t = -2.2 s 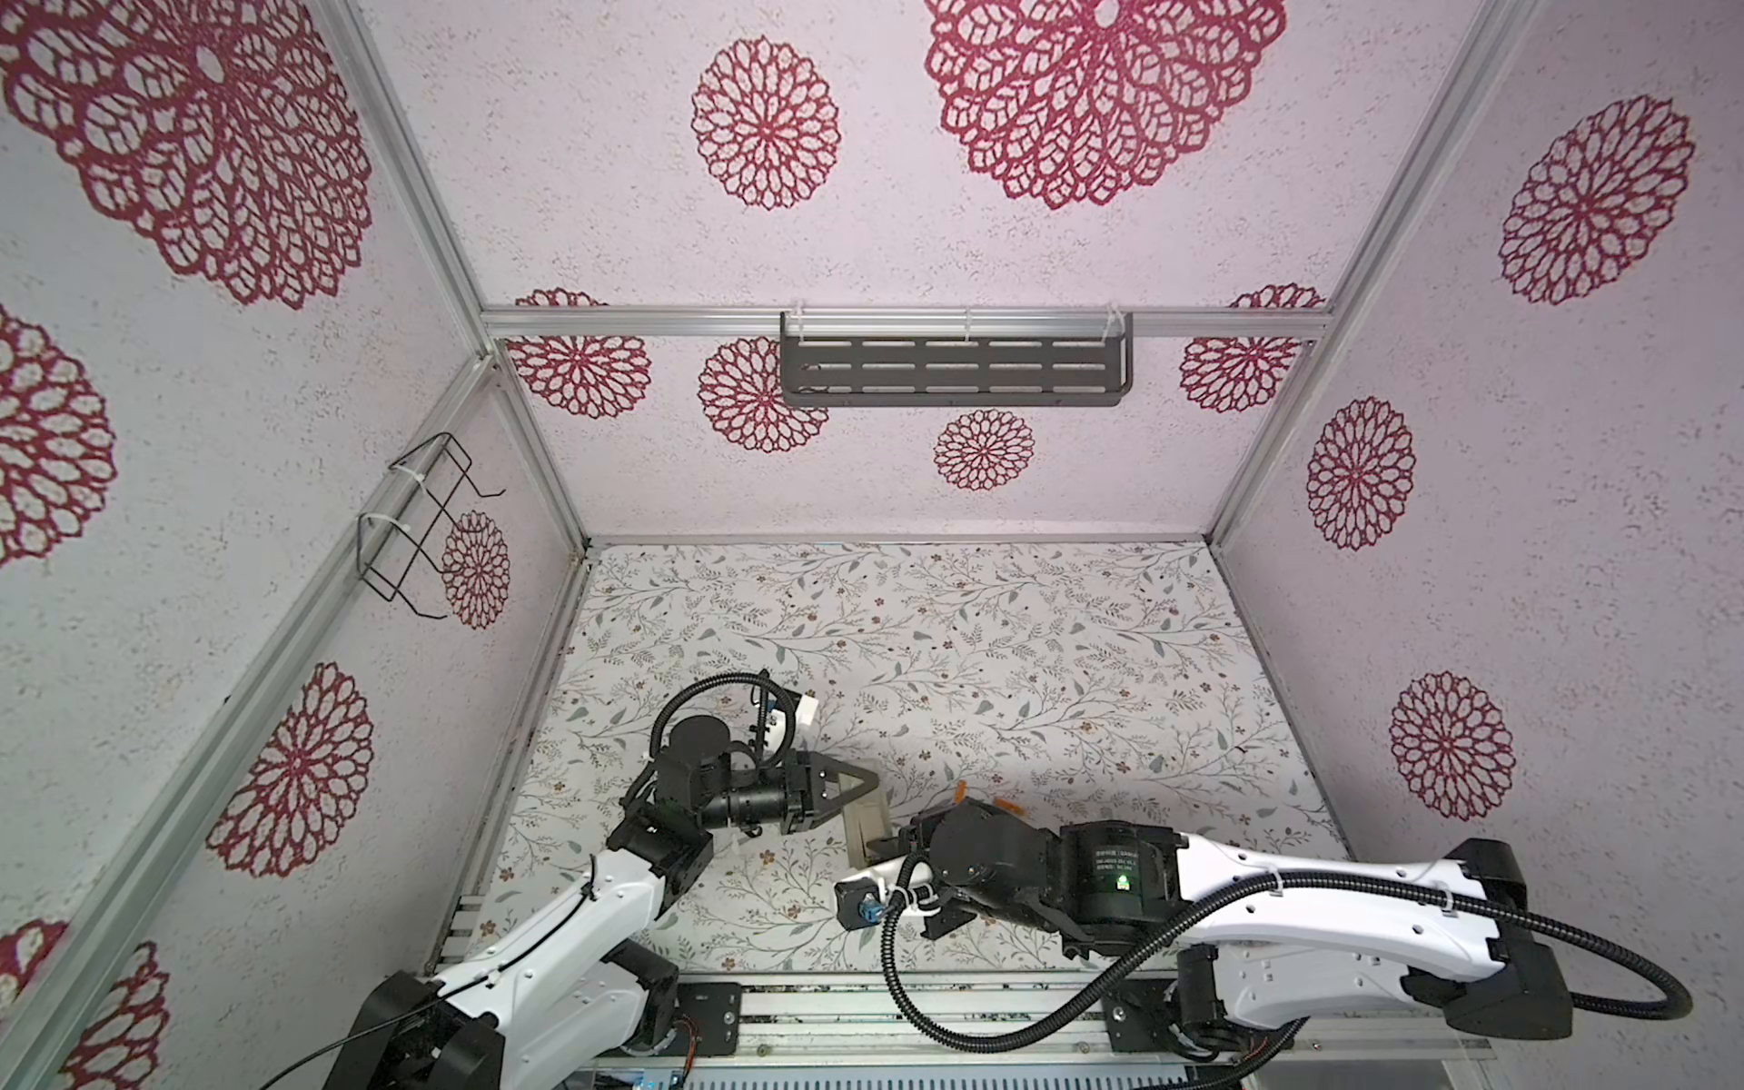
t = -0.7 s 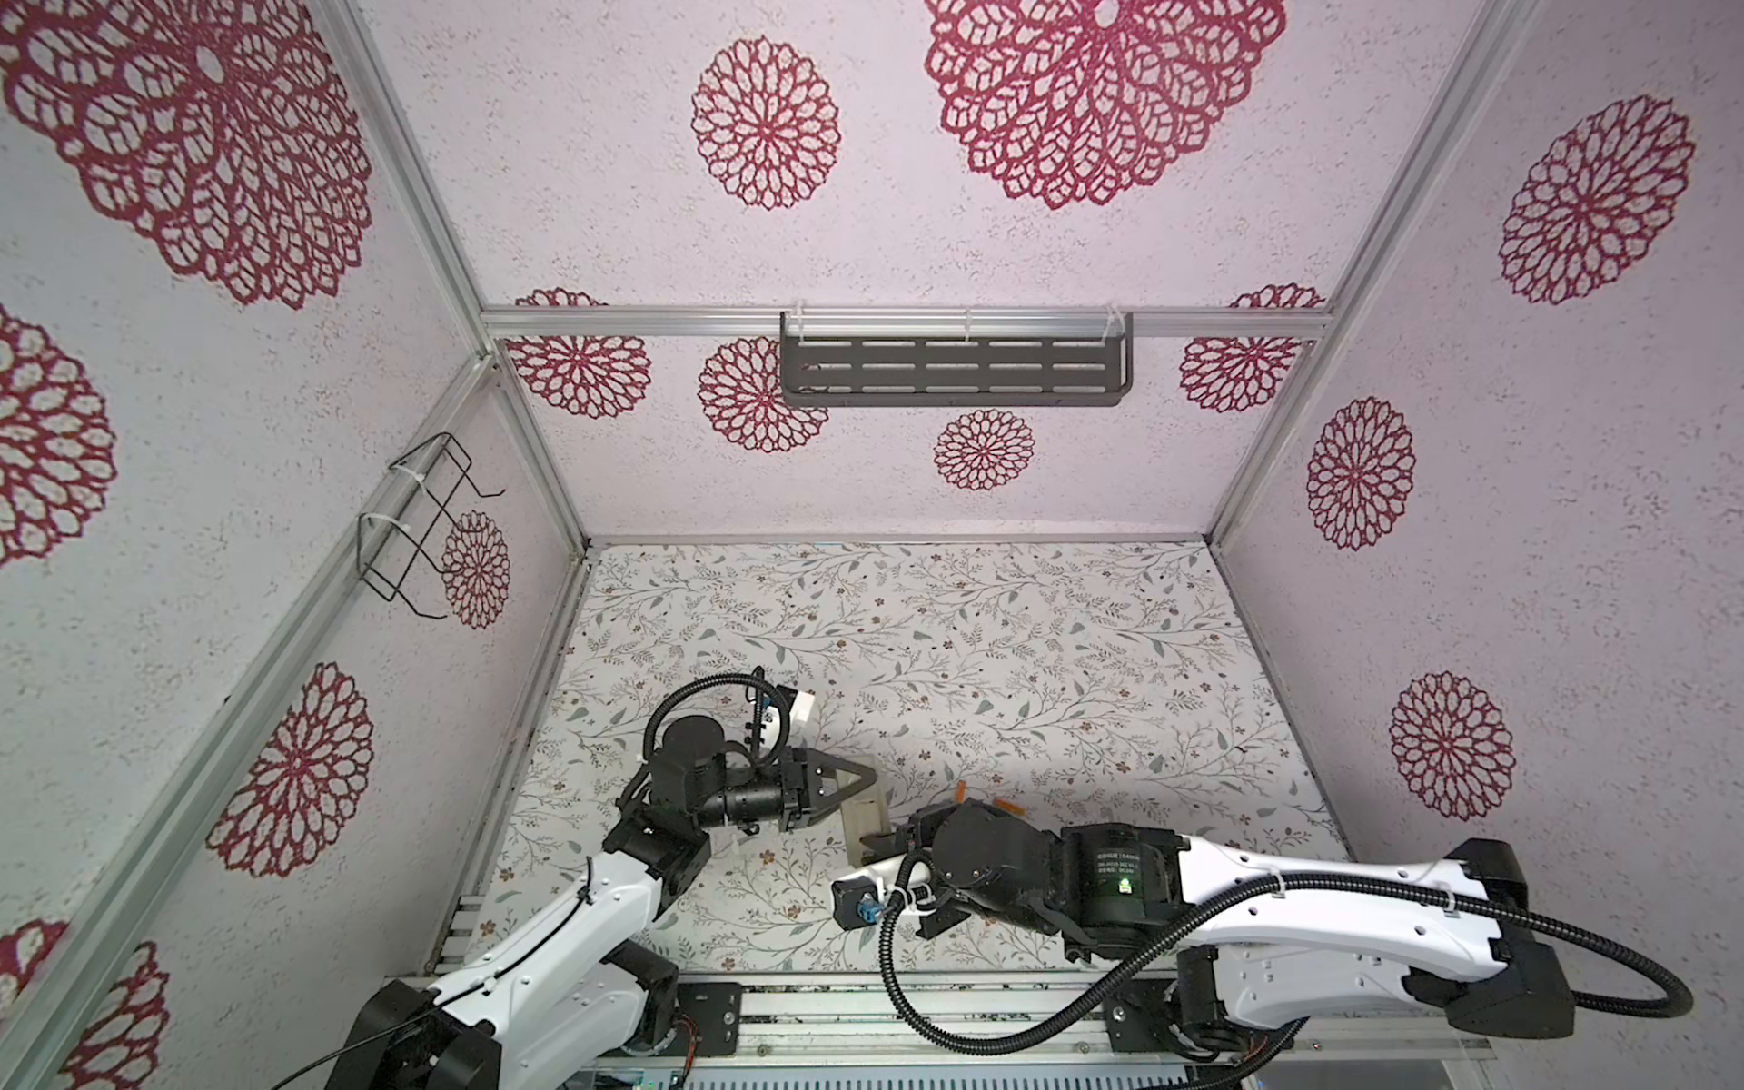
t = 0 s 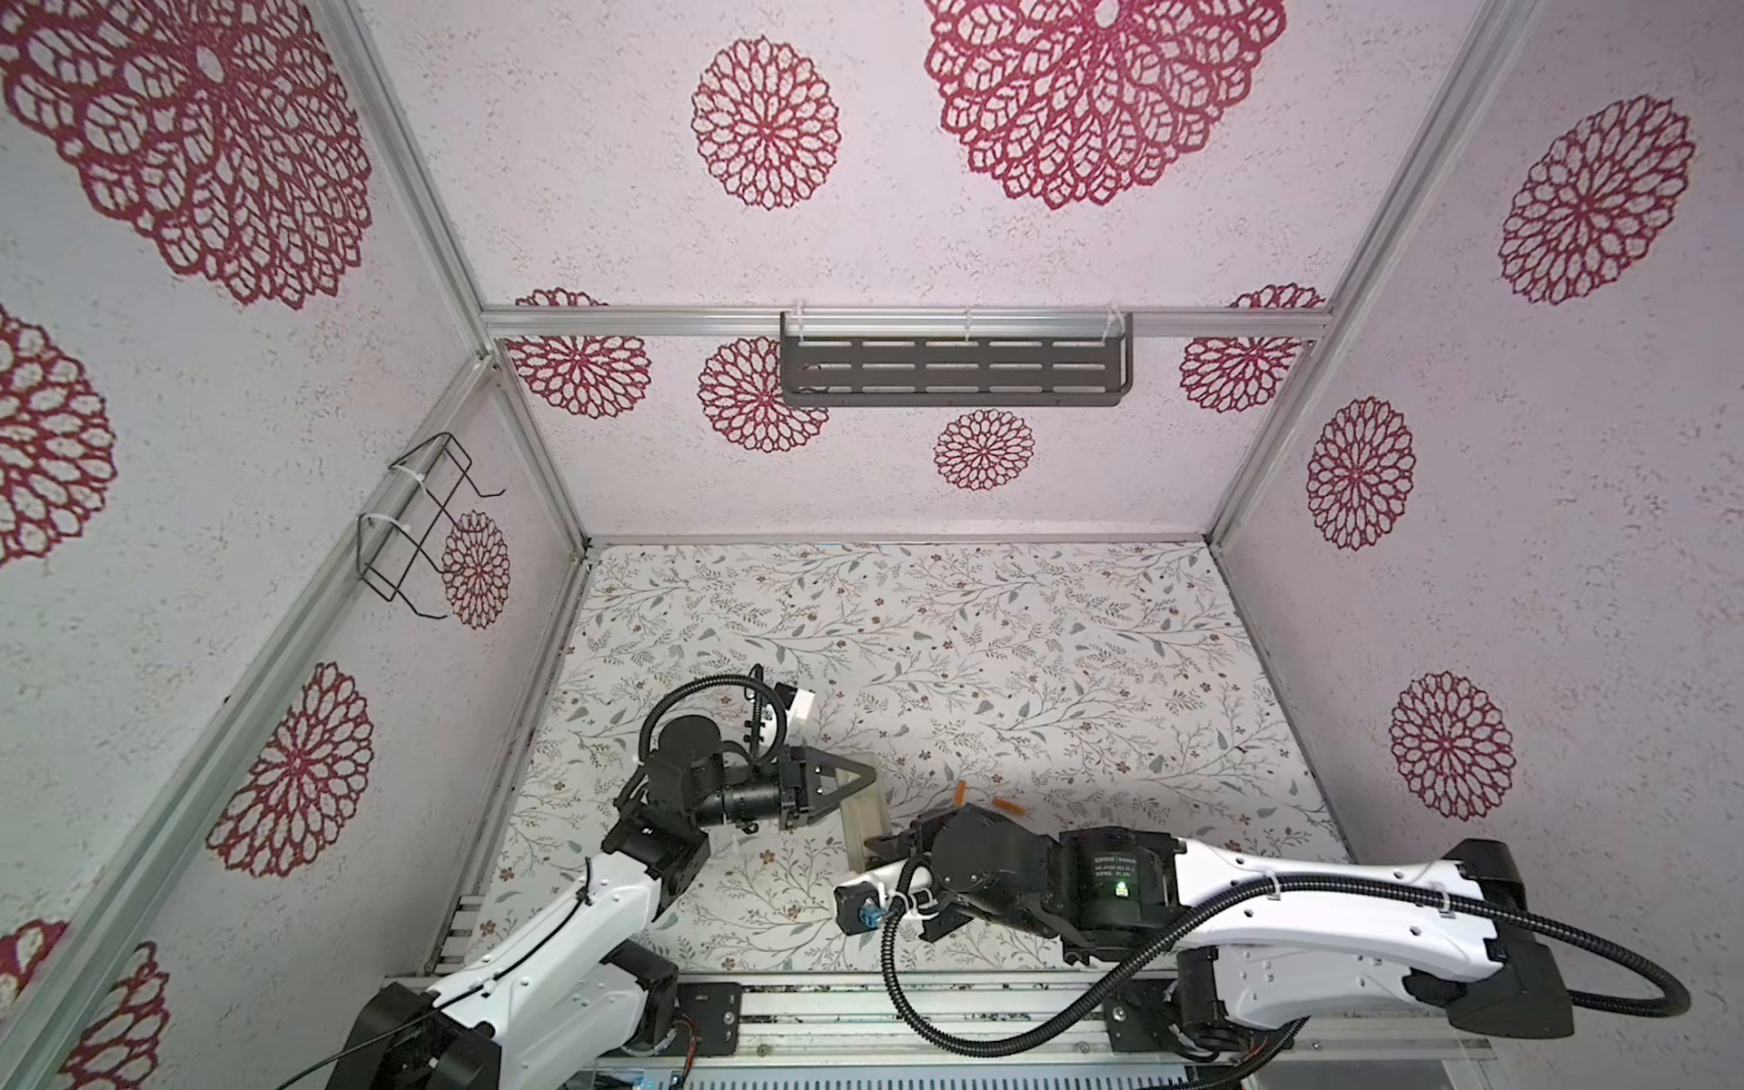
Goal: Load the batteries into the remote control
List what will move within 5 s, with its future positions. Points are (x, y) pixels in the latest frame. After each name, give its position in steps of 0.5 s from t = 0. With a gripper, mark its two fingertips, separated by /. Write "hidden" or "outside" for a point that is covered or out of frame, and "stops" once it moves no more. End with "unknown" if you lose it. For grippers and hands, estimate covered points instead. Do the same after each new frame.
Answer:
beige remote control: (864, 820) (861, 820) (860, 820) (859, 820) (856, 818) (842, 809) (827, 800) (812, 792) stops
robot's left gripper: (871, 784)/(874, 778) (870, 783)/(872, 777) (868, 783)/(871, 777) (867, 783)/(869, 777) (864, 781)/(867, 775) (844, 768)/(848, 762) (823, 756)/(830, 750) (803, 758)/(814, 751) (794, 753)/(807, 747) (805, 755)/(819, 751) (807, 751)/(821, 747)
robot's right gripper: (871, 861)/(869, 841) (872, 858)/(870, 838) (870, 860)/(868, 832) (869, 862)/(867, 827) (874, 864)/(872, 817) (875, 858)/(878, 804) (869, 793)/(902, 733) (869, 781)/(903, 746) (844, 783)/(875, 756) (829, 791)/(859, 770) (817, 793)/(843, 778)

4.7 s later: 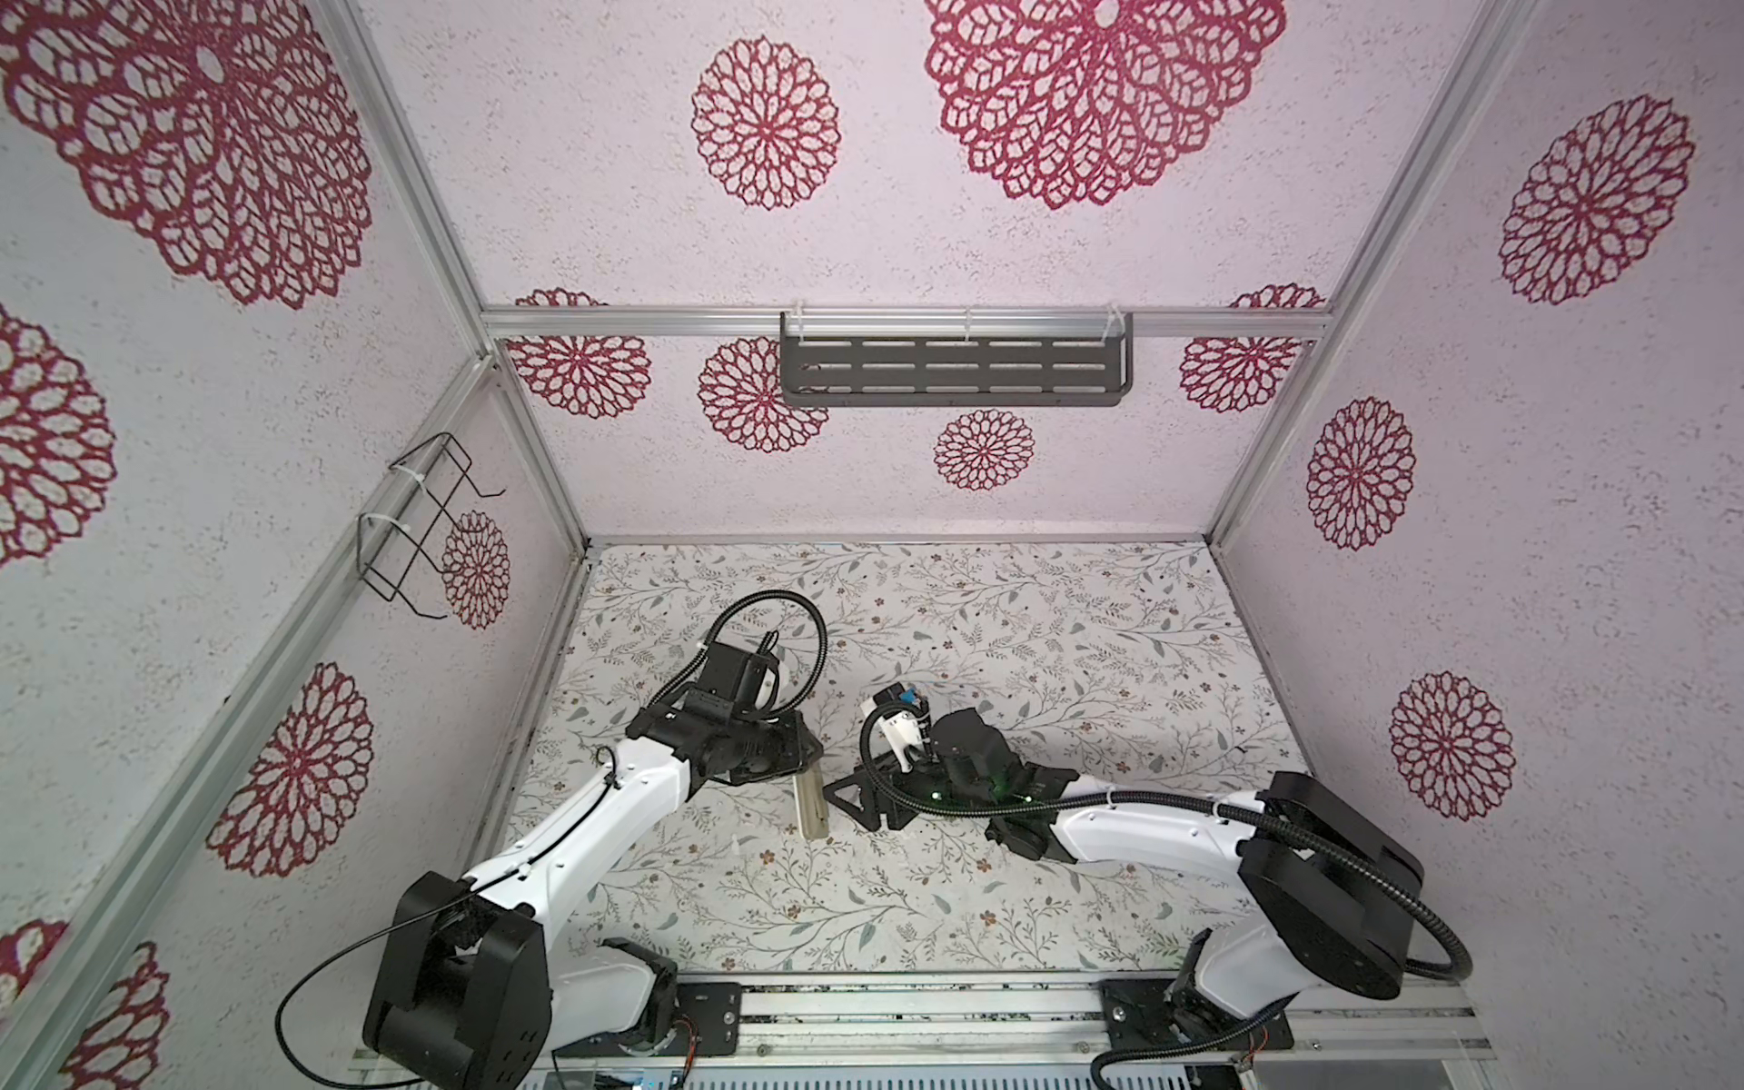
robot's right gripper: (826, 791)/(854, 773) (814, 793)/(838, 777) (812, 796)/(834, 783) (812, 801)/(833, 790) (809, 807)/(825, 797) stops

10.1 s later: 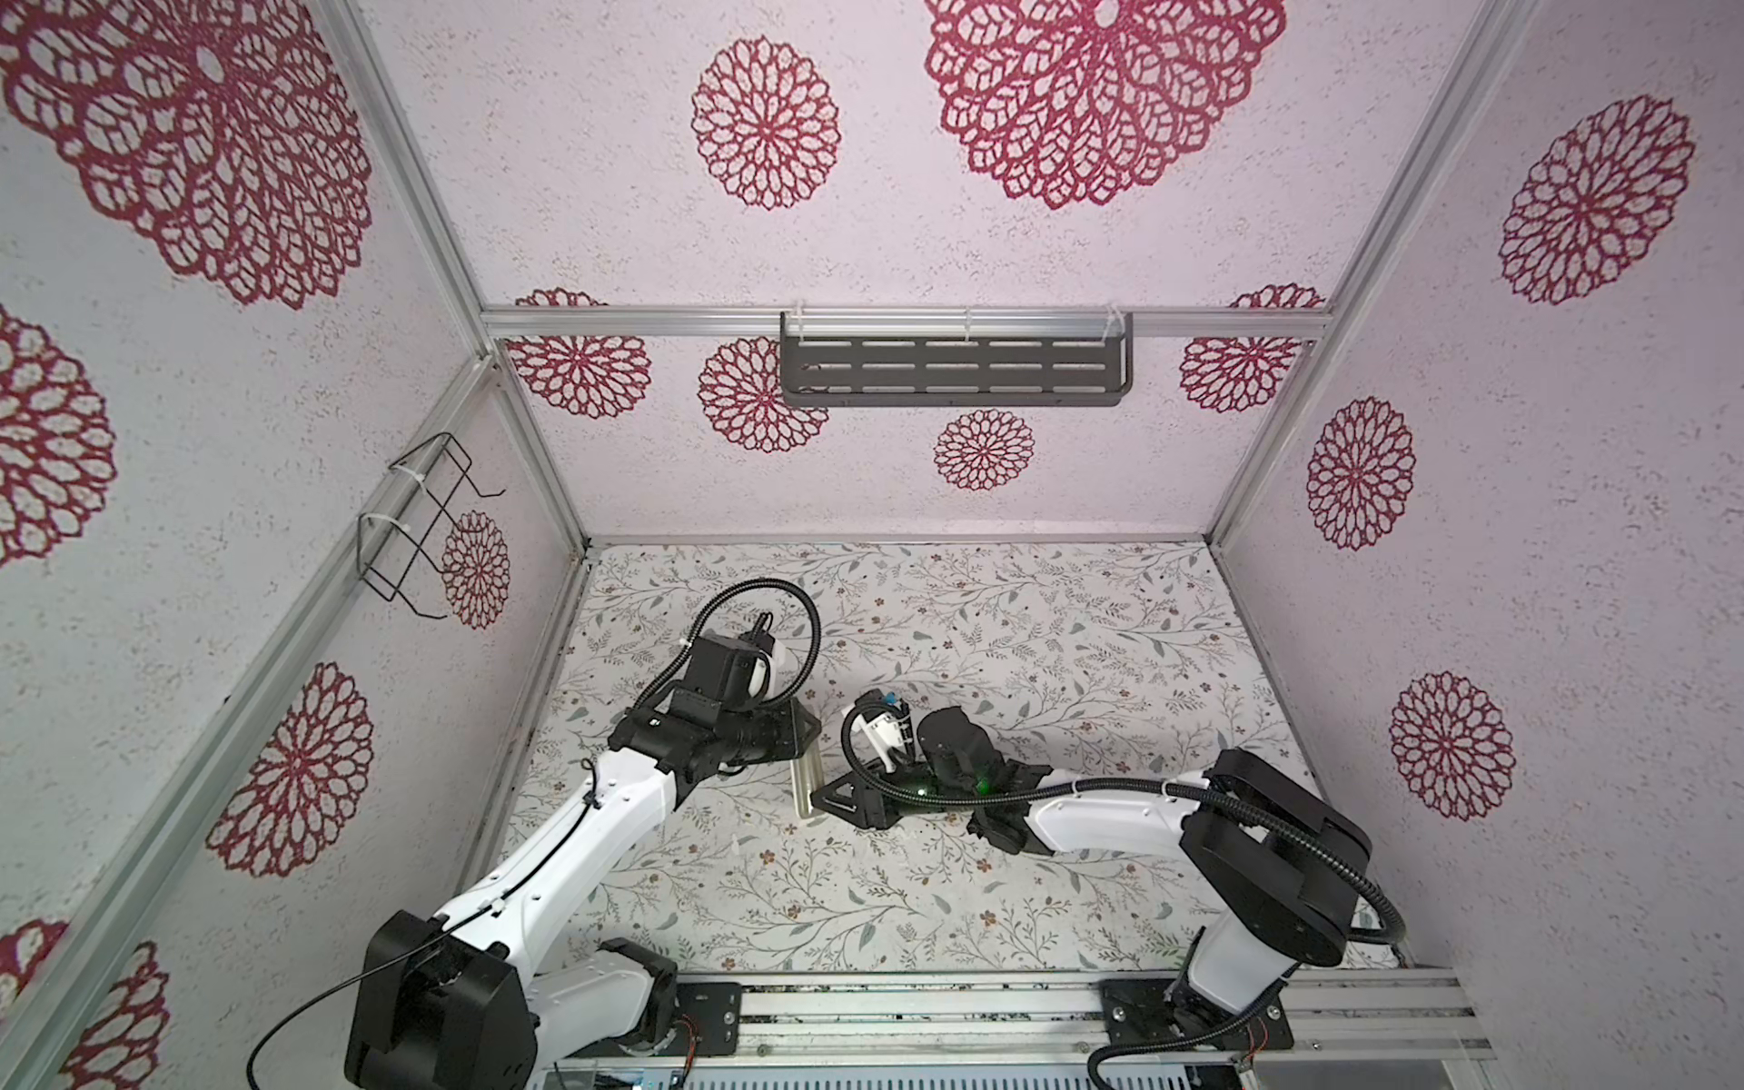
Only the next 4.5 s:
beige remote control: (807, 774) (807, 774) (807, 774) (807, 772) (807, 771) (807, 771) (818, 775) (836, 781) (847, 790) (859, 799)
robot's left gripper: (807, 731)/(821, 728) (807, 731)/(821, 728) (805, 731)/(820, 728) (805, 731)/(820, 728) (806, 731)/(820, 728) (806, 731)/(821, 728) (816, 731)/(830, 728) (840, 745)/(852, 742) (862, 759)/(873, 756) (868, 761)/(878, 758)
robot's right gripper: (811, 802)/(822, 795) (811, 801)/(822, 795) (812, 801)/(821, 795) (813, 801)/(821, 795) (813, 800)/(821, 795) (815, 798)/(823, 793) (825, 797)/(837, 786) (861, 808)/(876, 779) (870, 831)/(877, 804) (865, 833)/(869, 808)

